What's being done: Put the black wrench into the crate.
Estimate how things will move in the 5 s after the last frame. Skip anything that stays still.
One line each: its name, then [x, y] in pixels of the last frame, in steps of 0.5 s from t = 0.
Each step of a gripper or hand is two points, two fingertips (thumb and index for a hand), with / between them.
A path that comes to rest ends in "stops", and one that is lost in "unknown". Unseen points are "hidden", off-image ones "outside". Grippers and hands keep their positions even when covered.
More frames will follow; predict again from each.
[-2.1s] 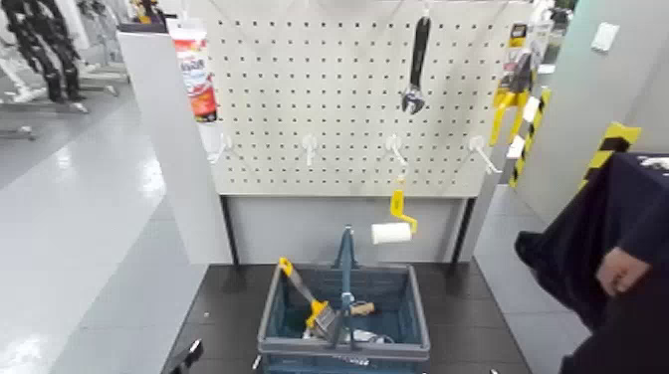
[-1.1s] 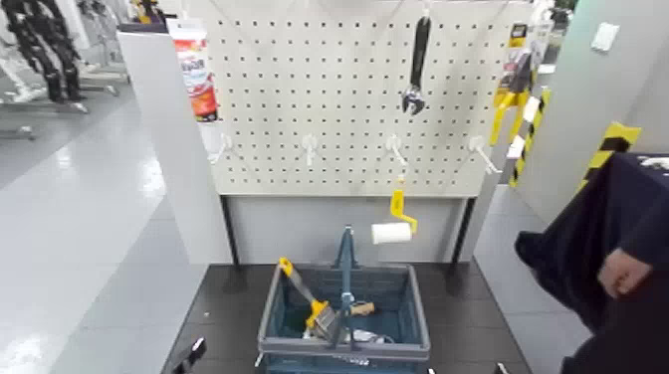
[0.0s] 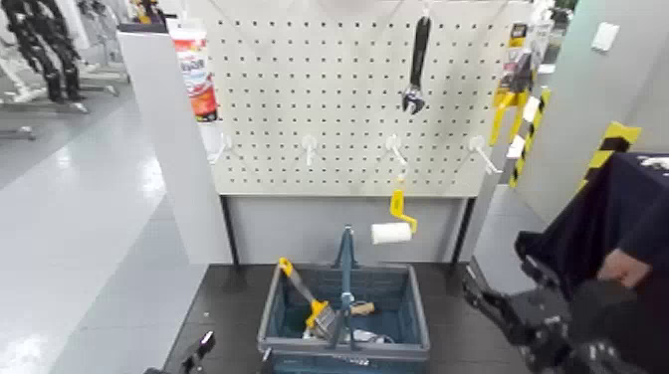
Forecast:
black adjustable wrench: [417, 66] [417, 66] [417, 66] [417, 66] [417, 66] [417, 66] [417, 66] [416, 65] [416, 61] [419, 51] [411, 65]
left gripper: [211, 333]/[270, 350] [216, 329]/[275, 346] [221, 326]/[279, 344] [225, 323]/[283, 342] [229, 321]/[286, 341] stops
right gripper: [466, 272]/[526, 259] [459, 215]/[516, 201] [444, 172]/[501, 157] [426, 133]/[485, 118] [409, 93]/[468, 78] [407, 89]/[447, 71] [403, 85]/[428, 71] [402, 80]/[413, 73] [404, 74]/[415, 69] [405, 66]/[416, 59] [398, 80]/[408, 74]

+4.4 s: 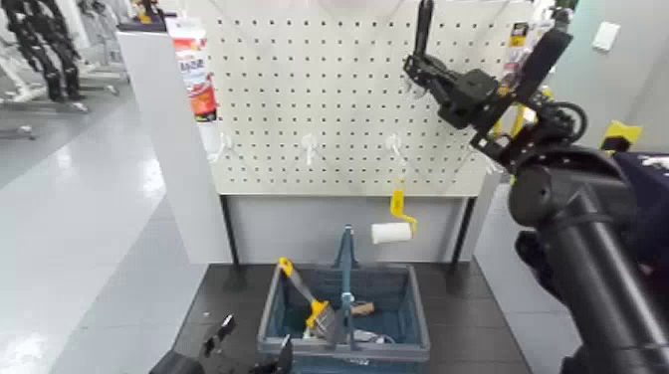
black adjustable wrench: [420, 48] [413, 62] [406, 76] [399, 166] [396, 236] [390, 276] [387, 282] [370, 303] [346, 334] stops
right gripper: [407, 63]/[417, 56] [399, 77]/[410, 71] [392, 92]/[402, 86] [389, 177]/[399, 171] [387, 248]/[398, 242] [383, 285]/[394, 280] [381, 293]/[393, 288] [377, 297]/[398, 289] [376, 298]/[408, 287] [382, 296]/[416, 284] [405, 315]/[453, 308]
human hand on the left: outside outside outside [618, 293]/[607, 295] [617, 295]/[607, 297] [616, 296]/[606, 298] [615, 296]/[606, 298] [615, 295]/[605, 297] [614, 293]/[604, 295] [612, 289]/[602, 291] [606, 274]/[595, 276]

